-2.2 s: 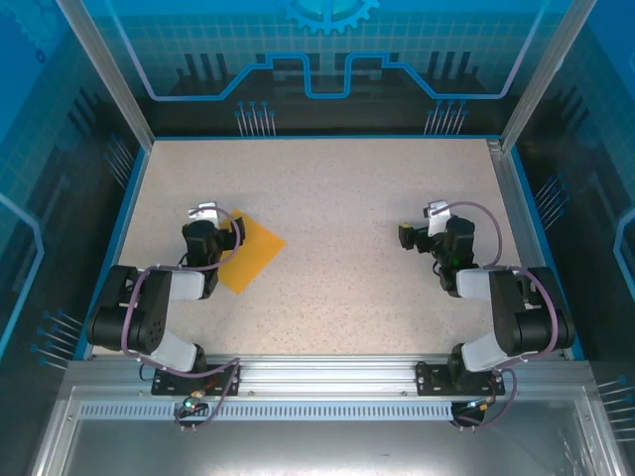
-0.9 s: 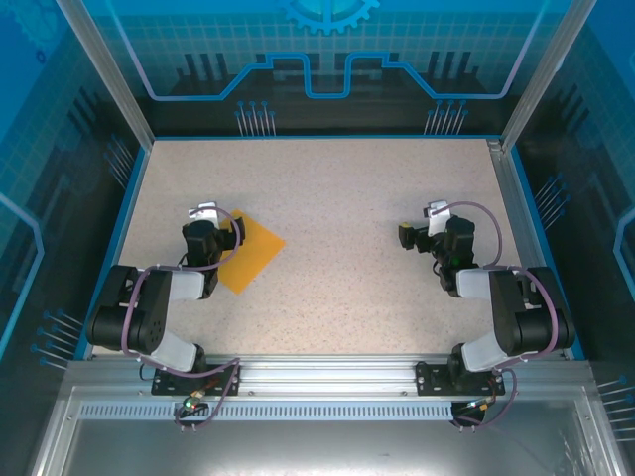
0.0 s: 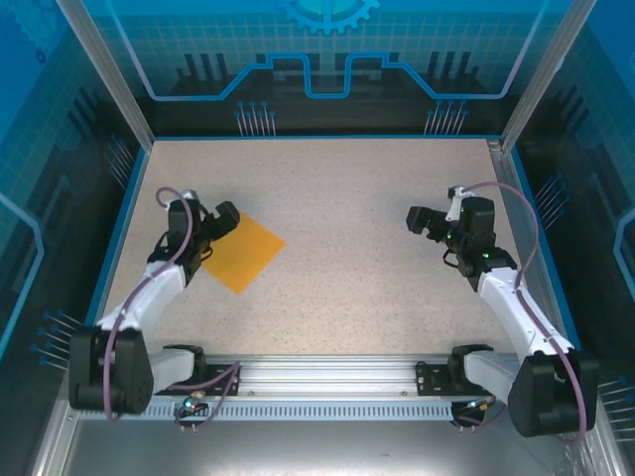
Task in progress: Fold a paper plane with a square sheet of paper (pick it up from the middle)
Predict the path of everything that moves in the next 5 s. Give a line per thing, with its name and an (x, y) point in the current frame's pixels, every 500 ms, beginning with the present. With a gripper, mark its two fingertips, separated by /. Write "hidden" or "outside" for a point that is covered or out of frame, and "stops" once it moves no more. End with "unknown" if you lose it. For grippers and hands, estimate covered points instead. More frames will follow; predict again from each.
orange square paper: (238, 250) (243, 250) (250, 251) (290, 252) (308, 255) (308, 255) (308, 255) (317, 256) (325, 257) stops
robot's left gripper: (201, 227)/(228, 210) (236, 237)/(261, 220) (256, 244)/(283, 231) (303, 248)/(331, 243) (307, 247)/(337, 244) (257, 254)/(286, 245) (247, 255)/(275, 246) (247, 257)/(276, 247) (250, 253)/(278, 244) (247, 256)/(275, 246) (252, 261)/(279, 251)
robot's right gripper: (414, 211)/(446, 218) (366, 240)/(396, 244) (372, 244)/(403, 249) (382, 251)/(413, 258) (375, 254)/(404, 259) (326, 247)/(354, 246) (307, 250)/(329, 250) (314, 252)/(337, 253) (323, 255)/(355, 255) (306, 261)/(338, 256) (316, 274)/(345, 268)

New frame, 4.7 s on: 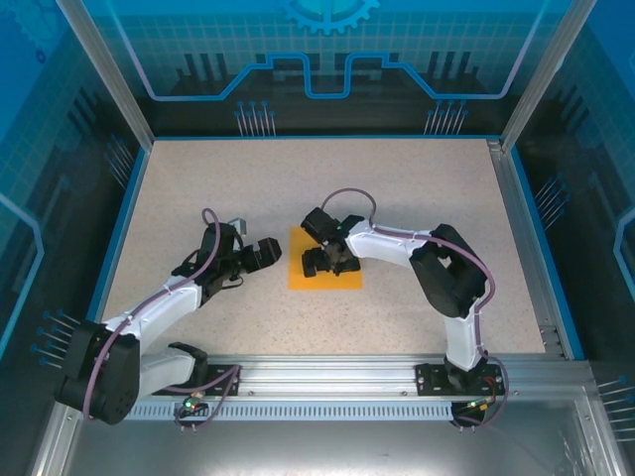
robot's right gripper: (313, 271)/(343, 267) (317, 276)/(345, 268) (307, 247)/(341, 245) (309, 256)/(342, 254) stops

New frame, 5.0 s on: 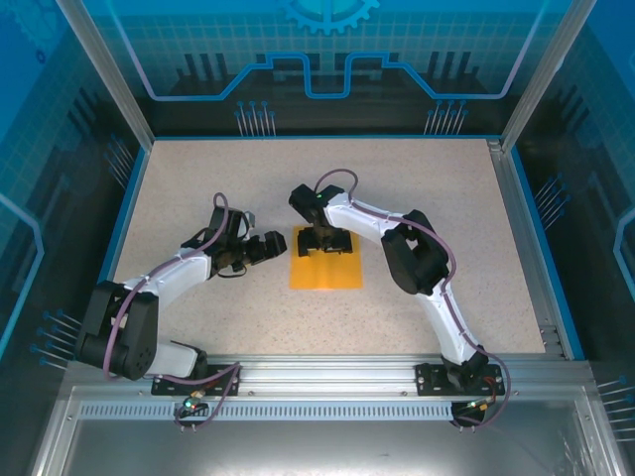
orange square paper: (325, 257) (325, 257) (317, 254) (309, 252) (317, 256) (320, 257) stops
robot's left gripper: (255, 258)/(282, 247) (255, 258)/(282, 247) (260, 254)/(284, 241) (273, 251)/(291, 235) (287, 258)/(305, 244) (300, 259)/(314, 250) (303, 263)/(314, 256) stops
robot's right gripper: (310, 256)/(340, 254) (315, 254)/(328, 253) (302, 241)/(310, 243) (310, 246)/(318, 251) (320, 252)/(337, 258) (326, 254)/(343, 262) (327, 252)/(343, 261) (328, 251)/(345, 261) (328, 257)/(345, 262) stops

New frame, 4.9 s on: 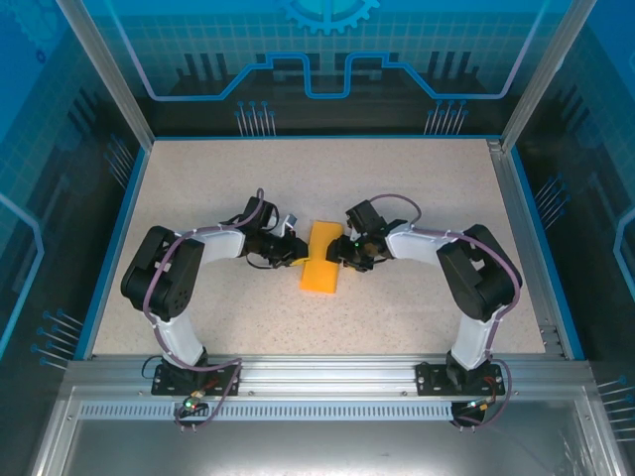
robot's left gripper: (308, 259)/(311, 258) (281, 252)/(295, 246) (268, 248)/(284, 240) (269, 249)/(284, 241) (276, 250)/(287, 244) (303, 248)/(304, 248) (310, 255)/(310, 255) stops
robot's right gripper: (330, 259)/(345, 265) (329, 259)/(346, 264) (328, 261)/(346, 264) (327, 261)/(346, 265) (327, 261)/(346, 265) (327, 261)/(346, 265) (327, 261)/(346, 265) (327, 261)/(346, 265) (335, 249)/(344, 251) (327, 255)/(327, 255) (333, 261)/(333, 261)

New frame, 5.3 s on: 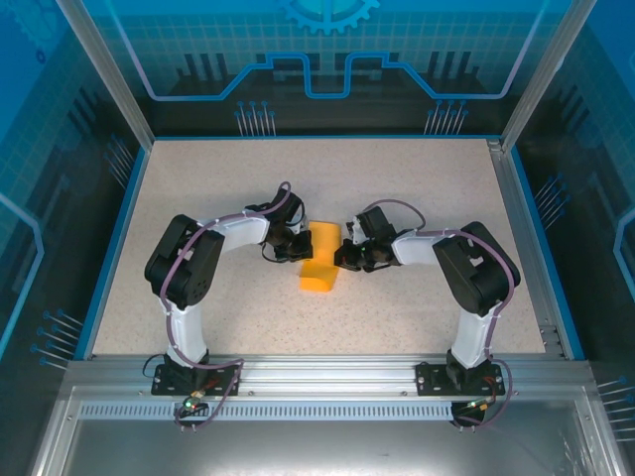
robot's right gripper: (335, 263)/(335, 263) (331, 263)/(331, 263) (332, 267)/(332, 267) (332, 272)/(332, 272) (330, 275)/(330, 275) (330, 281)/(330, 281) (329, 281)/(329, 281) (331, 286)/(331, 286) stops

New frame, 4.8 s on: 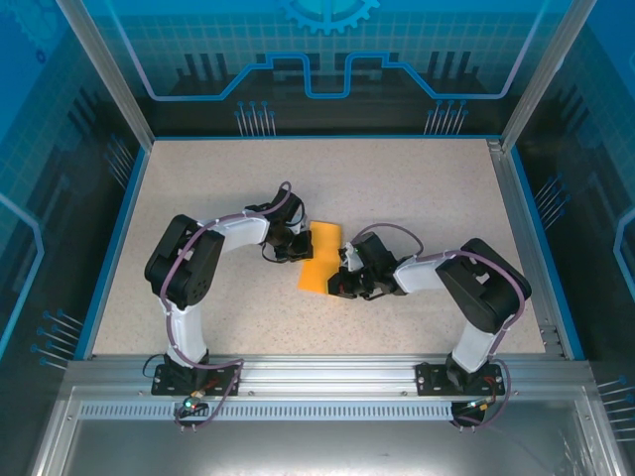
robot's right gripper: (328, 291)/(328, 291) (329, 250)/(329, 250) (332, 257)/(332, 257) (334, 241)/(334, 241) (335, 248)/(335, 248) (335, 234)/(335, 234) (336, 236)/(336, 236) (338, 230)/(338, 230) (338, 229)/(338, 229) (340, 231)/(340, 231) (342, 224)/(345, 226)

